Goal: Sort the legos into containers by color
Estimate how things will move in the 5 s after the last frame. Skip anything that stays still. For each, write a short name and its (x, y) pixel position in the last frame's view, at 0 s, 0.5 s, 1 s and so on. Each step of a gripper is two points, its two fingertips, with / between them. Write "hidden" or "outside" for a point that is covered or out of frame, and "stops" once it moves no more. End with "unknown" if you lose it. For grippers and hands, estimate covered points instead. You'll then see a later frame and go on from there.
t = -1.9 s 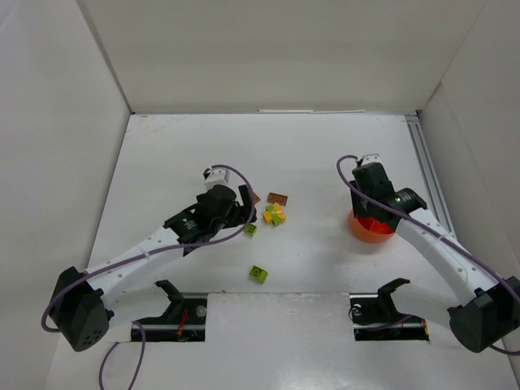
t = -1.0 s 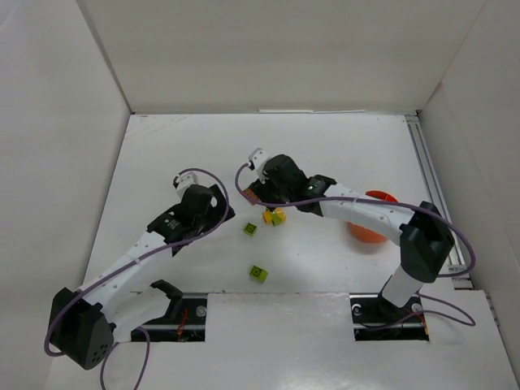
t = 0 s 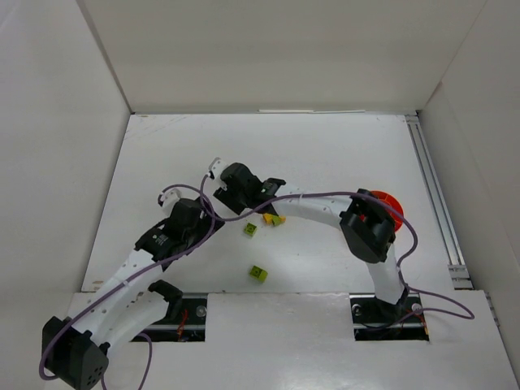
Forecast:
robot's left gripper: (200, 238)/(222, 220) (200, 239)/(222, 221) (200, 239)/(222, 221) (200, 239)/(222, 222) (202, 232)/(225, 216) (208, 225)/(232, 211) stops
robot's right gripper: (235, 201)/(245, 187) (246, 201)/(255, 190) (246, 195)/(250, 190) (259, 189)/(265, 183) (342, 173)/(351, 171) (398, 187)/(407, 190) (401, 191)/(409, 195) (397, 195)/(405, 198) (395, 195)/(406, 199) (391, 192)/(407, 197) (293, 181)/(311, 168)

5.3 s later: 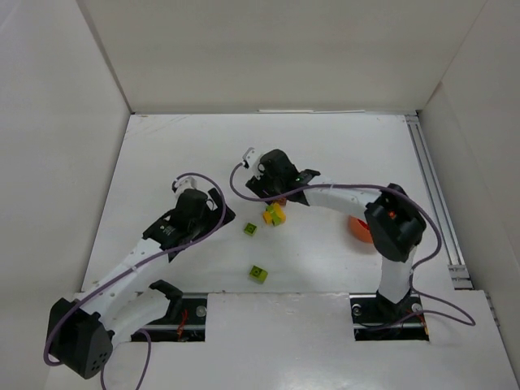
brown lego plate: (277, 198) (279, 199) (282, 200) (283, 200) hidden (291, 195) (293, 194) hidden hidden hidden hidden
robot's left gripper: (210, 227)/(233, 213) (208, 228)/(232, 215) (208, 229)/(232, 215) (209, 229)/(233, 215) (209, 228)/(233, 215) (209, 229)/(233, 216) (209, 229)/(233, 216) (210, 227)/(234, 214) (216, 222)/(241, 211) stops
robot's right gripper: (263, 193)/(274, 177) (267, 191)/(276, 178) (268, 197)/(276, 183) (273, 204)/(283, 188) (288, 205)/(303, 192) (288, 205)/(304, 195) (285, 197)/(297, 191) (296, 192)/(303, 189) (384, 174)/(394, 174) (402, 190)/(411, 193) (397, 199)/(407, 201)

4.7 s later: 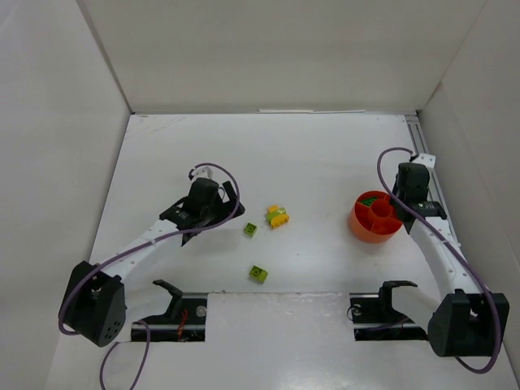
robot's left gripper: (219, 218)/(243, 208) (219, 219)/(244, 209) (219, 218)/(244, 209) (219, 218)/(244, 209) (222, 217)/(246, 209) (230, 194)/(256, 188) (238, 179)/(265, 174) (240, 173)/(266, 169) (239, 167)/(266, 163) stops
robot's right gripper: (401, 197)/(410, 199) (395, 199)/(405, 201) (392, 199)/(405, 202) (391, 200)/(401, 201) (391, 194)/(404, 196) (414, 197)/(440, 210) (422, 220)/(442, 238) (418, 221)/(433, 237) (421, 224)/(431, 233) (423, 228)/(431, 233) (425, 214)/(433, 219)

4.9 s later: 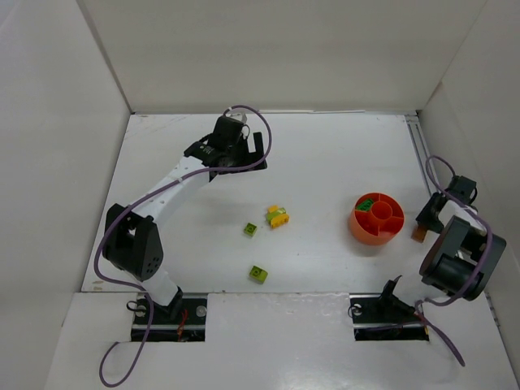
robot's left gripper: (239, 168)/(266, 165) (241, 168)/(267, 165) (244, 163)/(270, 160) (244, 164)/(270, 161) (243, 165)/(270, 162) (243, 165)/(269, 162) (243, 165)/(270, 162) (236, 180)/(262, 175) (234, 223)/(261, 220) (242, 225)/(261, 226) (252, 230)/(259, 231)
robot's right gripper: (421, 222)/(429, 226) (429, 170)/(439, 172) (399, 174)/(409, 174) (397, 189)/(407, 191) (393, 195)/(402, 198) (391, 197)/(402, 201) (389, 197)/(407, 202) (331, 189)/(354, 178) (311, 199)/(331, 186) (343, 190)/(366, 184) (349, 189)/(373, 184)

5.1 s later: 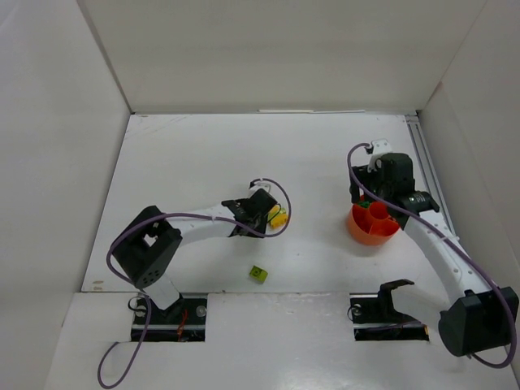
robot's left gripper: (252, 230)/(259, 232) (272, 205)/(280, 207) (356, 176)/(363, 181) (376, 188)/(381, 194) (380, 200)/(385, 206) (379, 201)/(390, 212) (305, 173)/(331, 185) (208, 223)/(235, 209) (200, 230)/(224, 212) stops
robot's right gripper: (351, 189)/(375, 184) (372, 183)/(398, 182) (408, 198)/(438, 211) (439, 198)/(470, 220) (438, 200)/(470, 222) (438, 200)/(470, 222) (406, 189)/(442, 195) (277, 247)/(290, 218) (253, 278)/(259, 250) (255, 277)/(259, 259) (266, 258)/(271, 249)

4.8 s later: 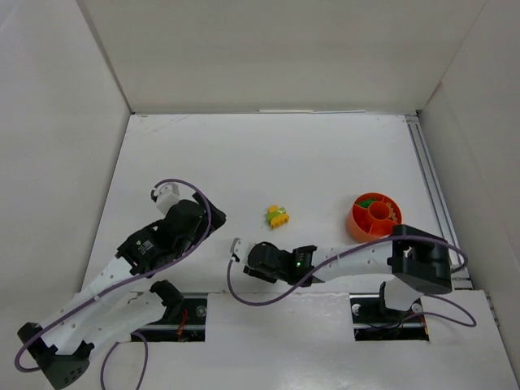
yellow and lime lego stack: (277, 216) (277, 216) (277, 216) (277, 216) (277, 216) (277, 216) (277, 216) (277, 216) (278, 217) (278, 214) (283, 186)
robot's left gripper: (200, 232)/(223, 214) (213, 225)/(239, 213) (231, 212)/(259, 208) (241, 203)/(269, 202) (245, 202)/(273, 201) (255, 192)/(277, 193) (261, 208)/(278, 201) (263, 207)/(276, 199) (272, 210)/(280, 206) (273, 208)/(279, 205) (271, 163)/(277, 157)
robot's right gripper: (261, 269)/(264, 259) (319, 212)/(329, 208) (378, 206)/(389, 207) (377, 205)/(388, 206) (370, 205)/(389, 205) (373, 201)/(393, 201) (378, 202)/(399, 202) (379, 203)/(400, 204) (379, 203)/(400, 204) (377, 203)/(398, 203) (322, 194)/(338, 181)

